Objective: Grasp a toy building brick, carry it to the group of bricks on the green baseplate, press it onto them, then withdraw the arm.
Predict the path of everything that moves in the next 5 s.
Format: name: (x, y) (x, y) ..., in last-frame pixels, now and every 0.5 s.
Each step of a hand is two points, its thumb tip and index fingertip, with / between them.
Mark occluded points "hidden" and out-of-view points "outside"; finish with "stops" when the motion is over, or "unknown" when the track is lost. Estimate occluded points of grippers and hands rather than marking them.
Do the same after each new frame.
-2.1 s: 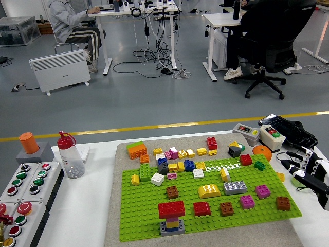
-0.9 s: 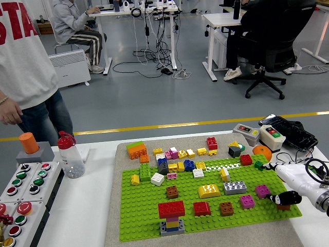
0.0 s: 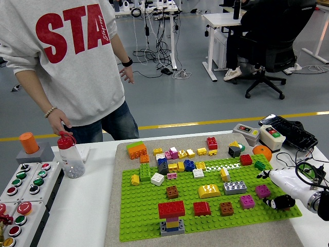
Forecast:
magenta square brick: (263, 191) (263, 191) (263, 191) (263, 191) (262, 191) (261, 187) (259, 171) (236, 170) (222, 176) (204, 181) (187, 181)
white and black robot hand: (263, 200)/(257, 177) (263, 199)/(257, 180) (263, 197)/(257, 181) (263, 195)/(259, 182) (264, 196)/(259, 183) (263, 192)/(258, 180) (260, 177)/(255, 164) (239, 177)/(234, 162) (224, 183)/(219, 168) (207, 187)/(200, 173) (190, 188)/(183, 172)
human hand with bead bracelet on the left: (70, 127)/(65, 135) (59, 124)/(57, 128) (78, 122)/(78, 127) (92, 124)/(91, 130) (85, 125)/(83, 131) (86, 127)/(85, 132) (89, 125)/(86, 130) (85, 99)/(87, 105) (97, 103)/(95, 110) (106, 103)/(103, 111) (106, 106)/(104, 113)
human hand with black watch on the right: (120, 72)/(125, 80) (150, 94)/(154, 101) (154, 101)/(158, 106) (153, 102)/(155, 105) (152, 101)/(154, 104) (149, 85)/(150, 87) (144, 91)/(143, 96) (145, 91)/(143, 98) (144, 92)/(142, 98) stops

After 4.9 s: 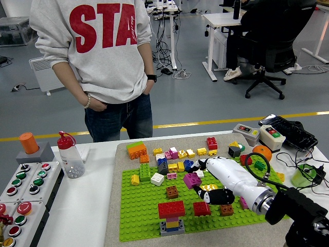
magenta square brick: (192, 181) (167, 184) (156, 200) (146, 205) (148, 204) (153, 203) (157, 204) (163, 204) stops
white and black robot hand: (195, 187)/(188, 172) (170, 190)/(162, 175) (160, 206)/(150, 191) (151, 210)/(140, 197) (153, 209)/(142, 196) (157, 208)/(147, 195) (162, 209)/(151, 196) (167, 208)/(157, 196) (169, 208)/(159, 196) stops

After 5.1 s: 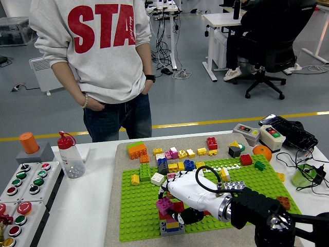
white and black robot hand: (169, 210)/(160, 198) (169, 211)/(160, 199) (169, 211)/(160, 199) (169, 212)/(161, 199) (169, 212)/(162, 199) (169, 213)/(161, 198) (169, 214)/(158, 196) (169, 214)/(158, 196) (168, 215)/(158, 195) (166, 216)/(156, 195) (164, 217)/(155, 196)

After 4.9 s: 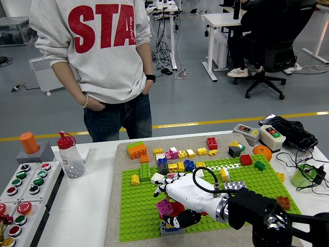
white and black robot hand: (164, 217)/(155, 196) (163, 216)/(155, 195) (163, 215)/(155, 191) (164, 214)/(155, 191) (166, 212)/(156, 189) (164, 215)/(155, 191) (160, 213)/(151, 187) (163, 192)/(153, 177) (161, 195)/(151, 194) (155, 205)/(146, 206) (157, 207)/(149, 208)
human hand with bead bracelet on the left: (105, 105)/(103, 113) (105, 105)/(103, 113) (105, 105)/(103, 113) (106, 106)/(104, 113) (108, 107)/(106, 114) (116, 107)/(114, 115) (126, 103)/(125, 112) (138, 97)/(137, 108) (143, 94)/(141, 106) (138, 98)/(137, 109) (137, 99)/(136, 109)
human hand with black watch on the right: (141, 92)/(139, 98) (141, 92)/(139, 98) (141, 92)/(139, 98) (142, 92)/(140, 98) (144, 91)/(142, 97) (146, 88)/(144, 94) (146, 81)/(144, 87) outside outside outside outside

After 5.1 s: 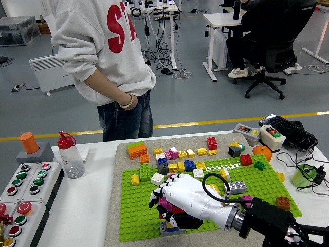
white and black robot hand: (158, 207)/(150, 207) (159, 208)/(151, 209) (160, 209)/(153, 210) (161, 210)/(154, 212) (161, 213)/(154, 214) (161, 213)/(154, 215) (162, 213)/(155, 214) (164, 213)/(156, 214) (162, 211)/(155, 212) (165, 198)/(159, 198) (205, 175)/(197, 170)
human hand with bead bracelet on the left: (137, 99)/(136, 110) (137, 99)/(136, 110) (137, 99)/(136, 110) (137, 99)/(136, 110) (137, 99)/(137, 110) (136, 100)/(134, 110) (122, 103)/(120, 111) (95, 101)/(95, 107) (72, 104)/(73, 110) (59, 107)/(60, 112) (53, 107)/(56, 112)
human hand with black watch on the right: outside outside outside outside outside outside (152, 87)/(150, 94) (133, 100)/(133, 107) (111, 103)/(111, 110) (95, 103)/(97, 110) (88, 105)/(91, 112)

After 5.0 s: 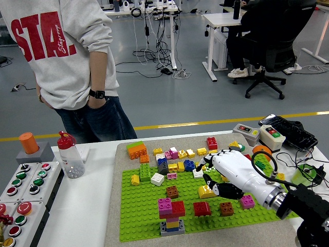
magenta square brick: (247, 202) (247, 202) (247, 202) (247, 202) (247, 201) (247, 201) (247, 201) (247, 202) (247, 201) (246, 196) (243, 187)
white and black robot hand: (205, 175)/(197, 170) (242, 190)/(232, 178) (250, 203)/(243, 188) (252, 204)/(244, 188) (253, 205)/(246, 188) (252, 207)/(246, 191) (251, 208)/(245, 192) (250, 208)/(246, 194) (250, 207)/(247, 194) (249, 202)/(246, 189) (246, 193)/(243, 180)
human hand with bead bracelet on the left: (53, 107)/(56, 112) (45, 103)/(47, 109) (49, 111)/(51, 116) (65, 108)/(66, 114) (75, 107)/(74, 113) (95, 106)/(93, 112) (116, 106)/(113, 112) (119, 106)/(116, 112) (103, 106)/(101, 112) (93, 106)/(92, 112) (94, 106)/(92, 112)
human hand with black watch on the right: (88, 105)/(91, 112) (83, 114)/(85, 121) (87, 113)/(88, 120) (102, 102)/(103, 109) (114, 101)/(115, 108) (135, 103)/(136, 110) (156, 102)/(156, 109) (159, 101)/(159, 107) (144, 103)/(145, 109) (134, 104)/(135, 111) (135, 104)/(136, 111)

